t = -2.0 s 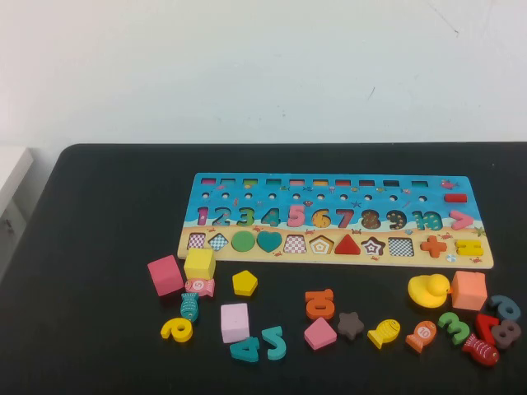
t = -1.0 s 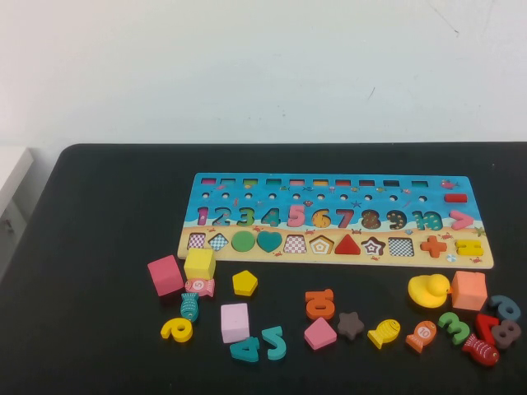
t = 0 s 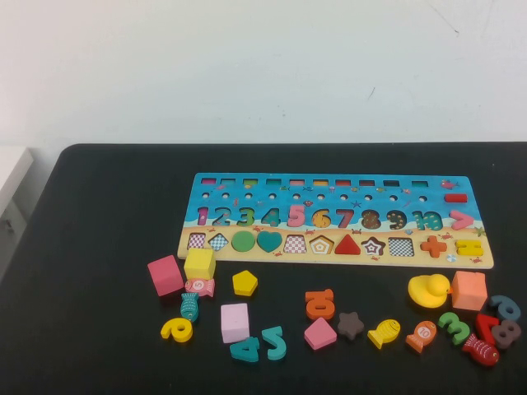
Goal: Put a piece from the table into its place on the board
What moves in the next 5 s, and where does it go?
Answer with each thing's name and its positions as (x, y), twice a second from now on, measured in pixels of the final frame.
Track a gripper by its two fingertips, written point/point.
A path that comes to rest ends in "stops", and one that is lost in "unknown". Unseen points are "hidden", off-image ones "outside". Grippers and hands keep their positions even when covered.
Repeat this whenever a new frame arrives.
robot's left gripper: outside outside outside outside outside (180, 170)/(180, 170) (230, 216)/(250, 219) (228, 226)/(261, 230) (227, 225)/(260, 227) (223, 230)/(256, 230) (228, 231)/(251, 231)

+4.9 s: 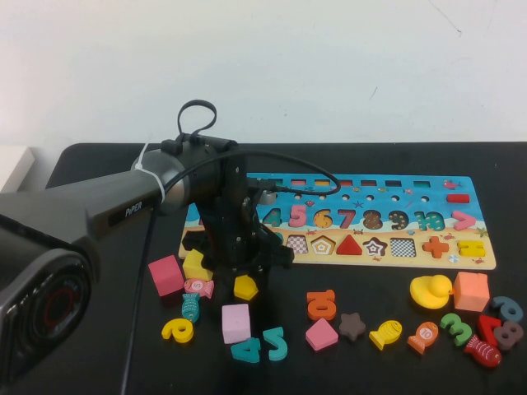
yellow pentagon piece: (245, 288) (245, 288) (245, 289) (245, 289) (248, 277) (269, 258) (299, 241) (314, 241) (316, 241) (321, 240) (326, 242)
robot's left gripper: (226, 231)/(252, 231) (229, 231)/(250, 232) (224, 233)/(252, 238) (224, 237)/(250, 244) (229, 229)/(248, 234) (265, 182)/(286, 184) (274, 184)/(295, 183) (293, 190)/(314, 189) (293, 190)/(313, 189) (302, 189)/(322, 187) (303, 191)/(324, 189)

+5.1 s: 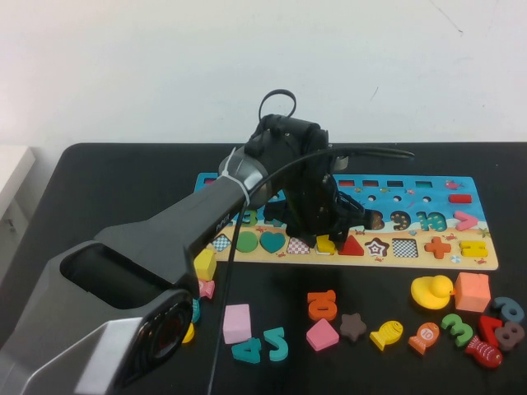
robot's left gripper: (305, 192)/(326, 190) (303, 191)/(325, 189) (302, 191)/(323, 190) (302, 193)/(324, 191) (299, 197)/(325, 194) (302, 179)/(331, 177) (303, 162)/(305, 162) (309, 180)/(310, 180) (307, 184)/(307, 184) (304, 200)/(304, 200) (311, 202)/(311, 202)

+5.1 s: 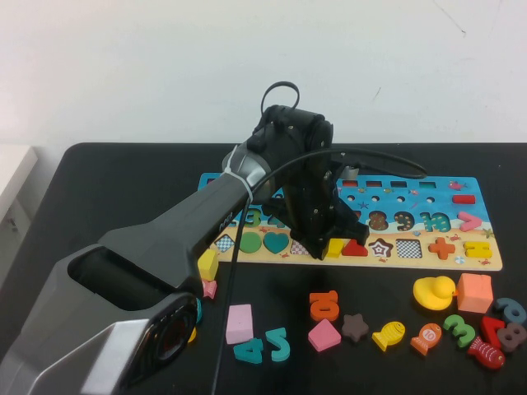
robot's left gripper: (311, 202)/(311, 202) (317, 180)/(317, 180) (331, 182)/(331, 182) (330, 192)/(331, 192) (331, 180)/(331, 180) (321, 183)/(321, 183) (313, 189)/(313, 189) (286, 89)/(286, 89) outside outside outside

